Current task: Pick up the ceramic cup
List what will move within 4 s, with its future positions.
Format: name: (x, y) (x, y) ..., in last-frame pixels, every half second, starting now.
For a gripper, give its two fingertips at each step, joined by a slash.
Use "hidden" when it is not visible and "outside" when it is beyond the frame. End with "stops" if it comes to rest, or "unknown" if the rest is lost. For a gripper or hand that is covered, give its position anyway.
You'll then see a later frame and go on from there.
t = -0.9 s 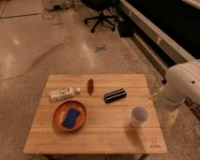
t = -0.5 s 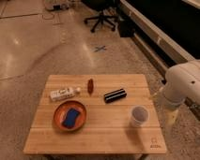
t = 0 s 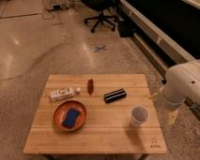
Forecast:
translucent white cup: (139, 116) (139, 116) (139, 116) (139, 116) (139, 116) (139, 116) (138, 116) (140, 115) (139, 111)
robot's right gripper: (164, 121)/(147, 98) (164, 121)/(147, 98) (164, 121)/(147, 98) (161, 124)/(144, 101) (156, 127)/(138, 106) (155, 131)/(137, 110) (150, 130)/(135, 113) (143, 124)/(138, 117) (141, 118)/(138, 114)

